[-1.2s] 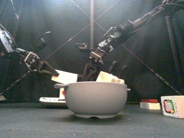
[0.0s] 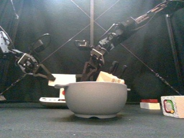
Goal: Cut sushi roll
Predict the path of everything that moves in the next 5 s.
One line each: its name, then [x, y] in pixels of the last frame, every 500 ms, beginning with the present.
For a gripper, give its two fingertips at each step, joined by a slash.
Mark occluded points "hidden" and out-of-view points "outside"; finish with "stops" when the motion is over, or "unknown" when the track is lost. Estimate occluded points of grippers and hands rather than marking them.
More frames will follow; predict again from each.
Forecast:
robot's left gripper: [52, 74]/[51, 73] [52, 75]/[52, 75] [52, 75]/[52, 75] [52, 75]/[52, 75] [52, 76]/[51, 76] [52, 76]/[52, 76] [52, 76]/[52, 76] [52, 77]/[51, 76] [51, 76]/[51, 76] [51, 78]/[51, 77] [52, 76]/[52, 76]

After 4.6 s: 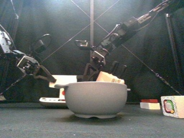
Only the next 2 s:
toy cleaver with pale blade and black handle: [70, 81] [70, 81] [69, 82] [68, 84] [67, 87]
robot's left gripper: [51, 78]/[51, 77] [52, 74]/[52, 74] [51, 77]/[51, 77] [49, 82]/[49, 82] [49, 85]/[49, 84]
robot's right gripper: [84, 78]/[84, 79] [82, 77]/[83, 78] [82, 77]/[83, 78] [82, 80]/[82, 80] [82, 84]/[83, 84]

